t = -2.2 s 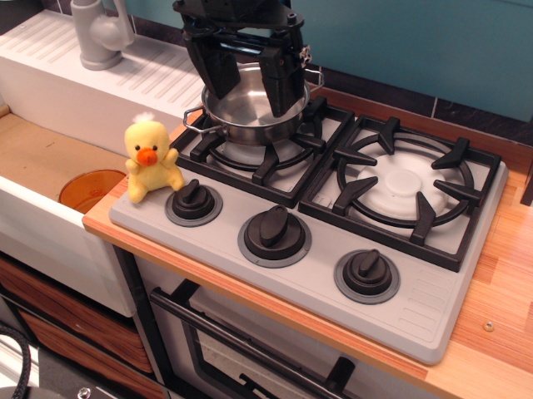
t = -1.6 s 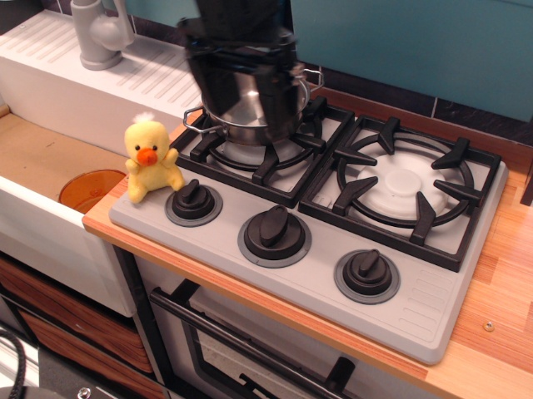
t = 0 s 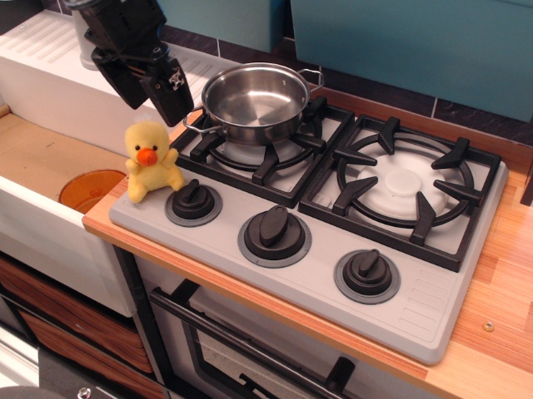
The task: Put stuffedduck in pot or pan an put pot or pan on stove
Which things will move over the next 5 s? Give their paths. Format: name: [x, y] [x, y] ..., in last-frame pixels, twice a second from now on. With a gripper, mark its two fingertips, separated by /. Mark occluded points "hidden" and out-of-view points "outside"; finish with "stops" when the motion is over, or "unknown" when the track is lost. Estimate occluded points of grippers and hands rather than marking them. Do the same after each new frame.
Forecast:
yellow stuffed duck: [152, 160] [152, 160] [152, 163] [152, 171] [175, 128] [203, 72] [249, 62] [271, 79] [268, 90] [264, 99] [271, 102]
black robot gripper: [136, 106]/[176, 124] [131, 115]/[167, 134] [135, 136]/[174, 157] [144, 158]/[174, 175] [168, 118]/[198, 132] [196, 63]/[228, 76] [240, 55]/[274, 64] [261, 71]/[293, 80] [249, 84]/[291, 95] [240, 89]/[293, 103] [261, 72]/[318, 88]

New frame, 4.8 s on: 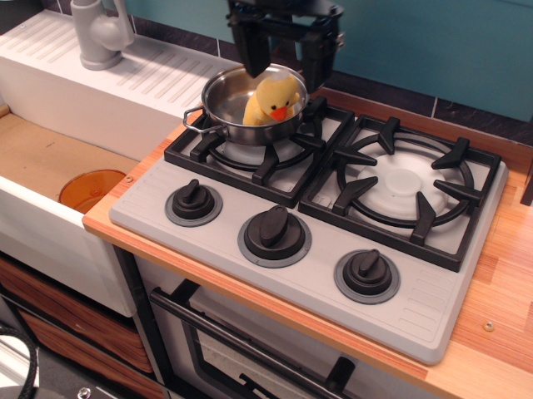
yellow stuffed duck: [271, 102] [271, 102] [270, 105] [265, 105] [261, 105] [261, 104] [259, 99] [258, 101] [254, 119] [244, 127] [252, 99]
silver metal pot: [255, 105] [255, 105] [255, 105] [255, 105] [255, 105] [255, 105] [255, 105] [254, 108] [252, 125] [247, 141] [256, 117]
black robot gripper: [257, 75]/[313, 91] [267, 69]/[326, 84] [272, 91]/[328, 108] [273, 98]/[330, 114] [277, 104]/[333, 121] [283, 112]/[336, 130] [280, 120]/[331, 140] [272, 139]/[319, 163] [286, 155]/[303, 163] [287, 153]/[302, 162] [310, 130]/[326, 138]

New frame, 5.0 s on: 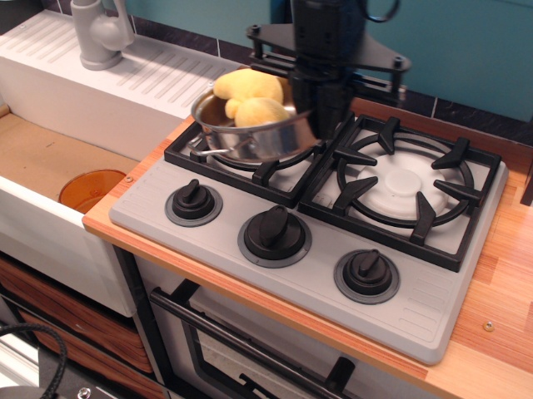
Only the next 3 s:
yellow stuffed duck: [252, 99] [332, 94] [378, 98] [366, 101] [363, 128] stops
silver metal pot: [256, 117] [340, 116] [390, 114] [375, 115] [371, 139] stops
black robot gripper: [310, 130]/[326, 138] [396, 128]/[414, 136] [438, 127]/[455, 135] [416, 128]/[435, 136] [403, 160]/[441, 173] [388, 147]/[463, 170] [377, 96]/[456, 121]

